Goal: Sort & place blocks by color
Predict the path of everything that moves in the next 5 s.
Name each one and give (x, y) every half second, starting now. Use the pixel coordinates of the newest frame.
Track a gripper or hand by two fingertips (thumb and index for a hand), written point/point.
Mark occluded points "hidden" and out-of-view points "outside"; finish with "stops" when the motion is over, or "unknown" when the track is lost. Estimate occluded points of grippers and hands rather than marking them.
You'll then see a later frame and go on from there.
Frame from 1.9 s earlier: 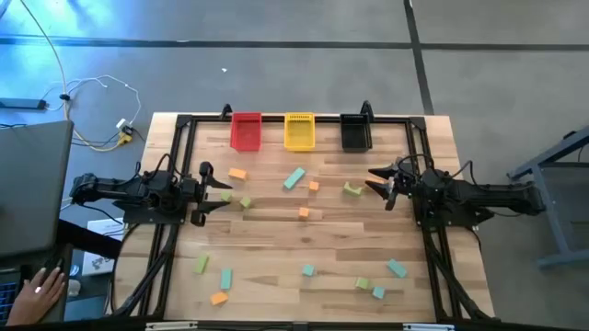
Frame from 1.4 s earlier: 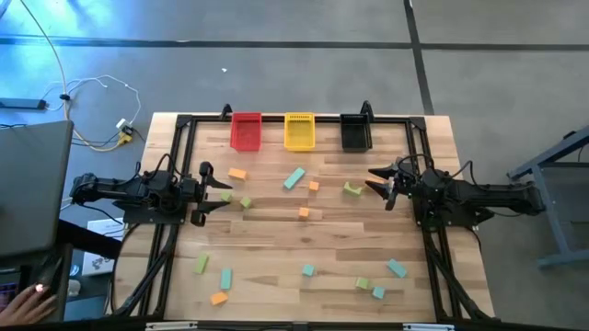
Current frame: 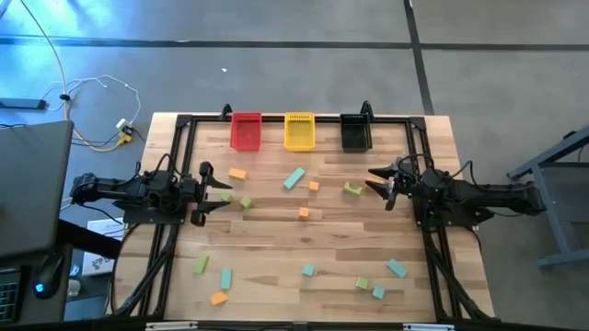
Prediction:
robot's left gripper: (233, 190)/(231, 203) (233, 189)/(231, 203) (233, 189)/(231, 203) (233, 190)/(231, 203) (233, 190)/(230, 202) (231, 183)/(228, 194) (231, 173)/(230, 184) (235, 174)/(239, 183) (240, 184)/(247, 191) (241, 191)/(249, 198) (241, 196)/(249, 203)

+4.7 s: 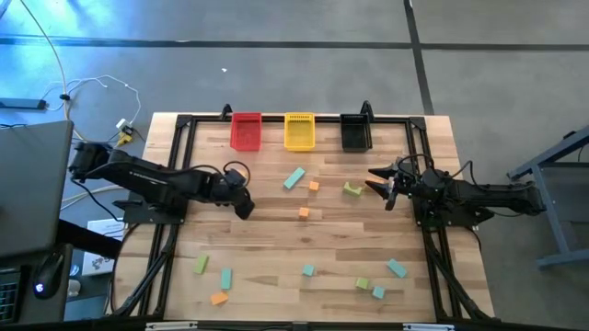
hand on the right: outside outside outside outside outside outside outside (561, 314)/(559, 324) (538, 209)/(539, 220) (497, 114)/(499, 125) (507, 52)/(505, 63)
robot's left gripper: (241, 193)/(249, 200) (242, 197)/(250, 204) (245, 199)/(250, 204) (253, 201)/(256, 205) (255, 159)/(259, 163) (239, 129)/(244, 132) (243, 130)/(248, 132) (245, 130)/(250, 132) (244, 133)/(251, 136) (250, 130)/(257, 135) (252, 136)/(257, 143)
robot's right gripper: (365, 181)/(368, 171) (365, 181)/(368, 171) (365, 181)/(368, 171) (365, 181)/(368, 171) (365, 181)/(368, 171) (365, 181)/(368, 171) (365, 180)/(368, 171) (365, 180)/(368, 172) (365, 181)/(368, 172) (367, 174)/(370, 166) (370, 165)/(377, 156)

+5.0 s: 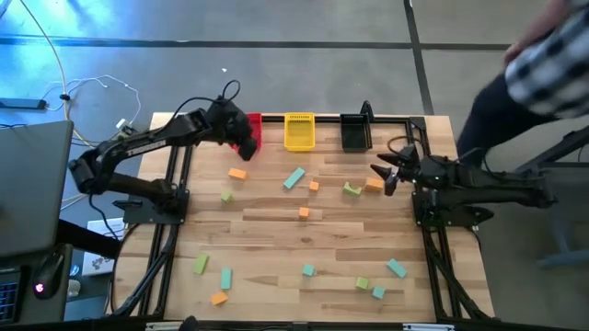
hand on the right: (507, 52)/(505, 63) (546, 6)/(545, 14) outside outside outside outside outside outside outside outside outside
robot's left gripper: (252, 136)/(257, 143) (255, 161)/(258, 170) (257, 168)/(260, 177) (256, 165)/(260, 173) (255, 162)/(259, 171) (255, 162)/(259, 170) (255, 162)/(259, 171) (257, 171)/(260, 180) (251, 195)/(253, 204) (239, 224)/(239, 234) (230, 241)/(226, 252)
robot's right gripper: (370, 165)/(377, 156) (372, 173)/(379, 165) (372, 183)/(378, 173) (374, 190)/(379, 181) (375, 192)/(378, 188) (358, 175)/(362, 170) (345, 132)/(349, 128) (352, 127)/(357, 124) (352, 138)/(356, 136) (351, 139)/(358, 135) (350, 132)/(357, 129)

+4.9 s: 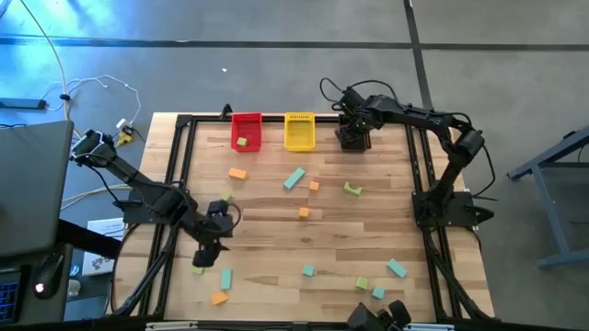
robot's left gripper: (232, 238)/(229, 249) (231, 253)/(222, 262) (231, 267)/(221, 274) (232, 274)/(222, 279) (233, 276)/(223, 280) (232, 276)/(222, 279) (233, 277)/(225, 281) (233, 275)/(224, 278) (232, 271)/(224, 274) (232, 267)/(223, 271) (227, 272)/(217, 274)
robot's right gripper: (350, 133)/(358, 130) (342, 135)/(350, 131) (335, 140)/(343, 136) stops

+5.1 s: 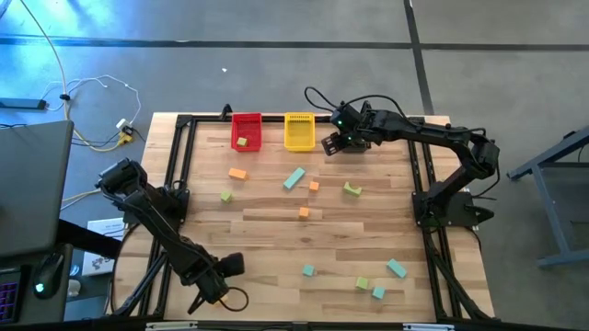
teal rectangular block: hidden hidden hidden hidden hidden hidden (241, 264) (260, 223) (283, 173) (289, 137) (290, 125)
robot's left gripper: (229, 270)/(218, 273) (231, 270)/(221, 272) (233, 268)/(222, 270) (234, 272)/(224, 273) (234, 271)/(224, 272) (232, 268)/(227, 271) (241, 258)/(238, 263) (260, 216)/(259, 222) (275, 168)/(276, 174) (283, 137)/(286, 141) (289, 127)/(292, 131)
robot's right gripper: (333, 142)/(341, 138) (332, 143)/(340, 140) (330, 147)/(338, 143) (330, 147)/(337, 143) (330, 148)/(337, 144) (328, 151)/(336, 147) (325, 163)/(331, 158) (326, 177)/(331, 171) (325, 176)/(332, 170) (328, 165)/(335, 159) (330, 163)/(337, 157)

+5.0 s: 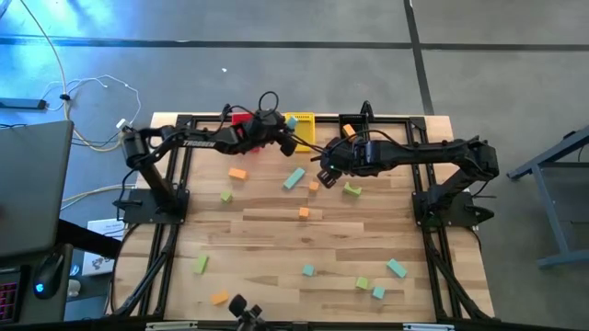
teal rectangular block: (290, 125) (293, 131) (296, 137) (299, 141) stops
robot's left gripper: (289, 127)/(292, 131) (291, 131)/(295, 134) (292, 133)/(296, 137) (290, 124)/(296, 132) (277, 123)/(282, 134) (256, 152)/(259, 163) (246, 175)/(247, 187) (243, 180)/(243, 192) (243, 180)/(243, 193) (242, 181)/(242, 193) (237, 177)/(238, 189)
robot's right gripper: (330, 163)/(337, 157) (329, 168)/(336, 161) (328, 170)/(335, 164) (329, 180)/(335, 173) (329, 187)/(335, 180) (321, 184)/(326, 173) (314, 190)/(318, 180) (311, 192)/(313, 181) (313, 191)/(315, 181) (313, 191)/(314, 185) (322, 178)/(324, 173)

